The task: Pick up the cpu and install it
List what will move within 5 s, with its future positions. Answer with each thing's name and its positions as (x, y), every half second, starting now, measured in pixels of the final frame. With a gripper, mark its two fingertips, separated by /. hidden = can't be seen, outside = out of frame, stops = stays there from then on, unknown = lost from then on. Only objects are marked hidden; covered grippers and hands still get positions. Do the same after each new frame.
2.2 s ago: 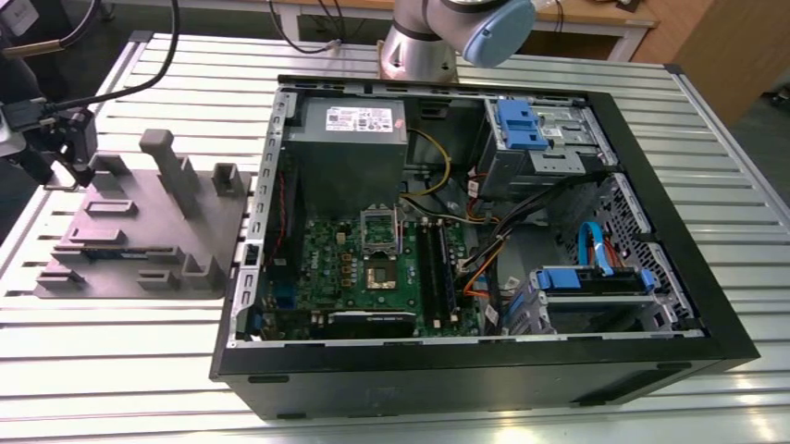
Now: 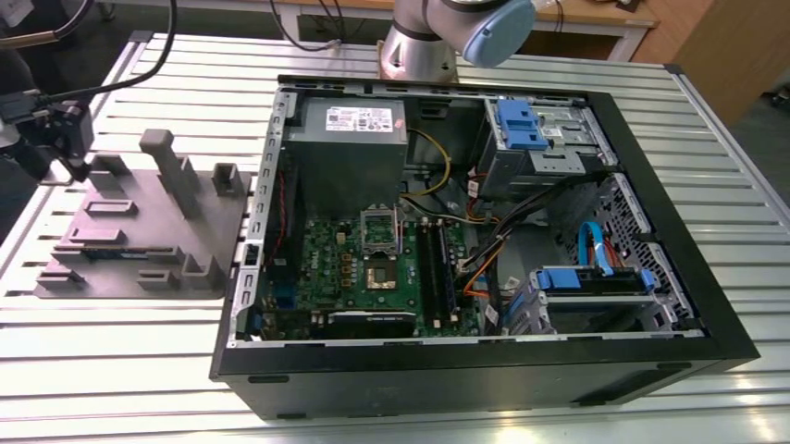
silver CPU chip: (58, 174) (57, 172) (55, 170) (54, 169) (52, 167) (50, 164) (47, 161) (44, 158) (38, 152) (31, 144) (23, 135)
gripper: (90, 188)/(56, 187) (89, 186)/(55, 186) (87, 185)/(53, 184) (86, 184)/(52, 183) (85, 182)/(51, 182) (84, 181)/(49, 180) (81, 178)/(47, 177) (78, 173)/(43, 173) (74, 168)/(38, 167) (67, 161)/(31, 160) (60, 152)/(23, 151)

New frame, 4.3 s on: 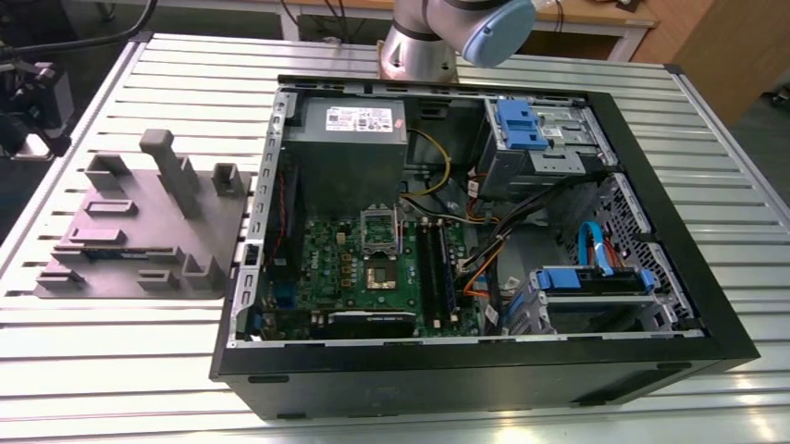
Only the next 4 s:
silver CPU chip: (35, 148) (26, 138) (18, 129) (12, 120) (7, 110) (2, 101) stops
gripper: (70, 164)/(34, 163) (63, 156)/(26, 155) (56, 147)/(18, 146) (46, 134)/(6, 133) (36, 122)/outside (28, 113)/outside stops

